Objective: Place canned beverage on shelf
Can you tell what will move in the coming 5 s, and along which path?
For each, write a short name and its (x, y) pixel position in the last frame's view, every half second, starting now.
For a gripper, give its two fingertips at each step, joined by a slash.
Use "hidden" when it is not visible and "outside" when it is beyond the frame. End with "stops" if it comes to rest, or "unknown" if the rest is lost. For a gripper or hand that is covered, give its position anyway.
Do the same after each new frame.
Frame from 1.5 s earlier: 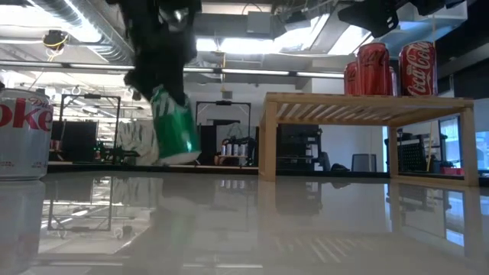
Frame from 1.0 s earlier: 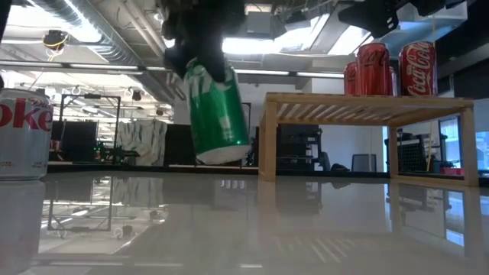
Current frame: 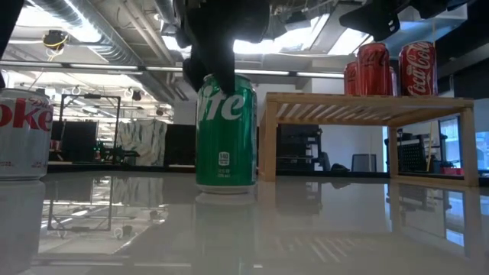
green Sprite can: (226, 134) (234, 134) (241, 134) (248, 134) (247, 133) (254, 131) (259, 130) (259, 131) (259, 131) (265, 93) (271, 54)
robot's left gripper: (220, 114)/(229, 92) (200, 78)/(189, 67) (193, 127)/(186, 130) (215, 129)/(220, 130) (224, 124)/(221, 116) (230, 114)/(218, 95) (229, 107)/(212, 83) (211, 138)/(196, 127) stops
robot's right gripper: outside/(342, 23) outside/(340, 29) (367, 8)/(311, 51) (327, 52)/(277, 84) (316, 97)/(279, 112) (303, 75)/(276, 94) (289, 85)/(276, 94) (286, 24)/(268, 61) (249, 58)/(245, 82) (254, 115)/(251, 127) (254, 64)/(249, 81)

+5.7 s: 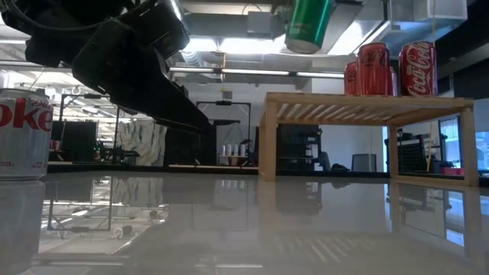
green Sprite can: (311, 14) (323, 50) (329, 69) (329, 78) stops
robot's left gripper: (216, 132)/(207, 124) (216, 132)/(207, 125) (216, 132)/(207, 125) (216, 132)/(206, 125) (216, 132)/(206, 125) (216, 132)/(207, 125) (216, 132)/(207, 125) (220, 125)/(212, 115) (223, 120)/(216, 106) (226, 114)/(220, 98) (229, 100)/(222, 74)
robot's right gripper: outside/(307, 13) (316, 42)/(321, 49) (322, 64)/(328, 70) (318, 74)/(325, 79) (318, 74)/(327, 80) (315, 38)/(322, 49) outside/(315, 11) outside/(333, 1) outside/(407, 34) outside outside

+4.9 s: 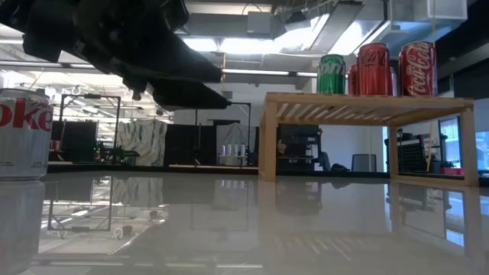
green Sprite can: hidden hidden hidden hidden hidden (405, 114) (406, 128) (407, 131) (407, 131) (402, 131) (402, 131)
robot's left gripper: (228, 104)/(221, 79) (227, 91)/(221, 55) (230, 81)/(225, 41) (230, 82)/(227, 44) (230, 90)/(229, 57) (228, 109)/(227, 81) (230, 110)/(229, 83) (244, 96)/(248, 66) (313, 124)/(341, 109) (324, 128)/(354, 112) (333, 128)/(365, 107)
robot's right gripper: outside outside outside outside (468, 28)/(383, 63) (433, 94)/(377, 103) (437, 97)/(369, 108) outside/(422, 71) outside/(470, 108) (433, 124)/(414, 125) (438, 139)/(419, 131)

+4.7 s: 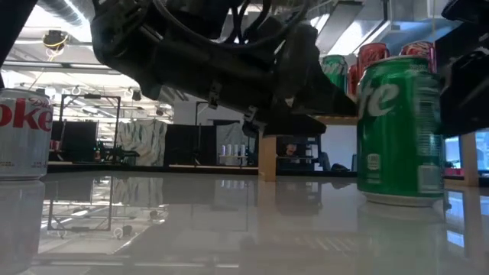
green Sprite can: (400, 131) (402, 130) (404, 129) (401, 129) (398, 129) (397, 129) (396, 104) (393, 42) (369, 20) (353, 32) (343, 49)
robot's left gripper: (327, 127)/(358, 110) (333, 130)/(365, 111) (308, 123)/(341, 113) (326, 127)/(357, 111) (323, 141)/(351, 135) (322, 140)/(348, 138) (322, 140)/(348, 138) (325, 136)/(352, 131) stops
robot's right gripper: (434, 129)/(414, 127) (435, 142)/(422, 133) (482, 106)/(430, 113) (438, 131)/(412, 125) (482, 53)/(429, 79) (392, 56)/(360, 82) (392, 93)/(364, 103) (400, 28)/(366, 43) outside/(351, 6) (341, 7)/(341, 16) (331, 42)/(332, 46)

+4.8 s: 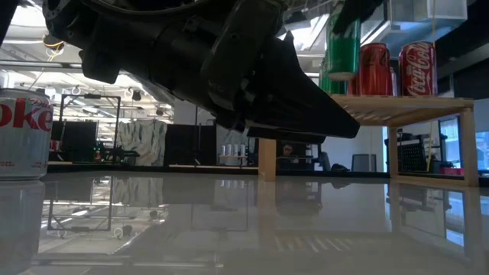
green Sprite can: (343, 45) (343, 55) (342, 65) stops
silver Diet Coke can: (21, 134) (21, 134) (21, 134) (21, 134) (21, 134) (21, 134) (21, 134) (21, 134) (26, 138) (58, 157) (59, 157)
robot's left gripper: (324, 136)/(353, 130) (324, 136)/(353, 129) (325, 136)/(353, 129) (325, 135)/(353, 128) (296, 99)/(317, 80) (180, 76)/(190, 57) (84, 97)/(105, 92) (28, 86)/(51, 94) (9, 102)/(28, 114) (42, 116)/(60, 119) (67, 118)/(60, 117)
robot's right gripper: (334, 33)/(335, 38) (331, 52)/(331, 56) (332, 55)/(332, 59) (332, 47)/(333, 49) outside/(333, 3) outside/(329, 15) (368, 11)/(338, 37) (366, 8)/(337, 35) (371, 4)/(339, 35) stops

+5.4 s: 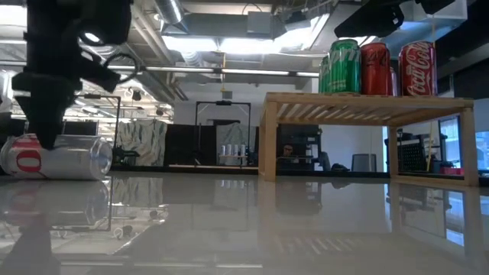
silver Diet Coke can: (56, 157) (58, 158) (58, 158) (124, 90) (179, 56) (203, 57) (222, 47) (285, 43) (340, 4) hidden hidden
robot's left gripper: (55, 137)/(51, 147) (55, 176)/(47, 185) (52, 174)/(49, 182) (118, 113)/(116, 97) (196, 103)/(191, 74) (219, 96)/(214, 68) (224, 91)/(221, 63) (212, 69)/(203, 29) (211, 74)/(209, 41) (235, 44)/outside outside
robot's right gripper: (369, 4)/(338, 35) (361, 8)/(335, 34) (362, 7)/(335, 34) (349, 17)/(328, 39) outside/(261, 31) (239, 7)/(235, 47) (231, 6)/(227, 42) (282, 2)/(269, 32) outside outside outside

